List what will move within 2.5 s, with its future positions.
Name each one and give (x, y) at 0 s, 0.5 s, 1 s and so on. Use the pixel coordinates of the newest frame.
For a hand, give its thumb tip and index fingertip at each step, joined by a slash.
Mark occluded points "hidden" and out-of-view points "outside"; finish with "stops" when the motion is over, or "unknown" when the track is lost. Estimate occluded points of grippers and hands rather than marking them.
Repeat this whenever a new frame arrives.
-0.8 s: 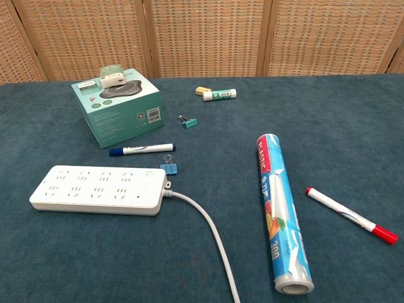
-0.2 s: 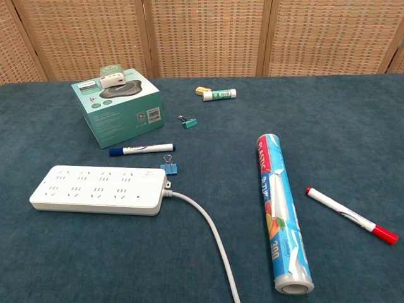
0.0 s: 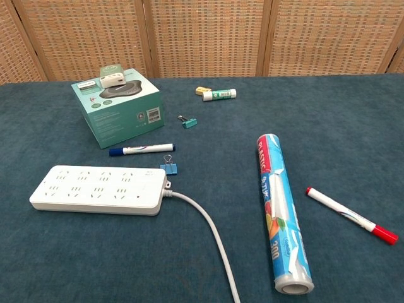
left robot hand: outside (65, 170)/(102, 170) (86, 176)/(120, 177) (106, 183)/(136, 185) (107, 176)/(136, 178) (104, 166)/(134, 169)

